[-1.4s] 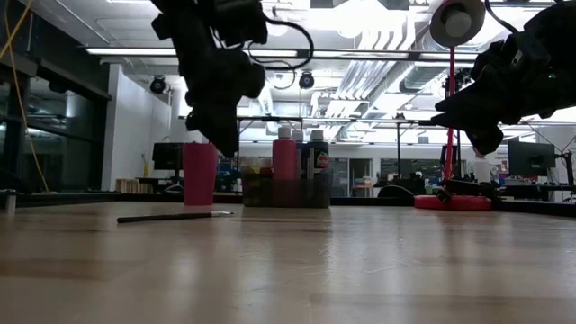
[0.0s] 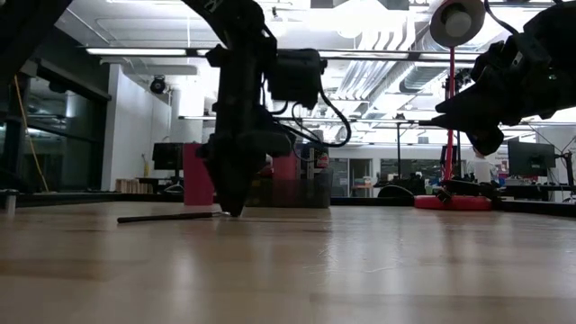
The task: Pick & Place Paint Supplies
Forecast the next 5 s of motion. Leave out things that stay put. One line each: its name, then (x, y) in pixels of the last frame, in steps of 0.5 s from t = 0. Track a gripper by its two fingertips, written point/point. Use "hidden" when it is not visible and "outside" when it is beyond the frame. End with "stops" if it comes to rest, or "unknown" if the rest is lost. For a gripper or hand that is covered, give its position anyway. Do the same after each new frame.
black paintbrush: (175, 217) (173, 216) (181, 203) (206, 134) (216, 104) (227, 107) (215, 132) hidden hidden hidden hidden
robot's left gripper: (228, 212)/(235, 214) (232, 216)/(235, 217) (237, 210)/(237, 210) (247, 102)/(247, 102) (239, 86)/(239, 86) (243, 80)/(243, 80) (232, 104)/(232, 104) (216, 103)/(221, 104) (226, 87)/(232, 87) (239, 64)/(237, 61) (201, 74)/(201, 74)

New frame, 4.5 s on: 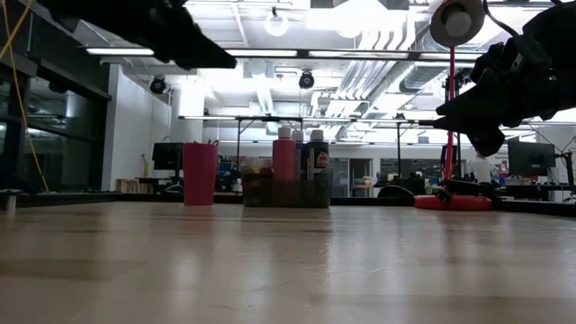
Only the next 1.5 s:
robot's left gripper: (239, 64)/(237, 61) (201, 74)/(201, 74) (151, 61)/(151, 61) (129, 83)/(129, 83)

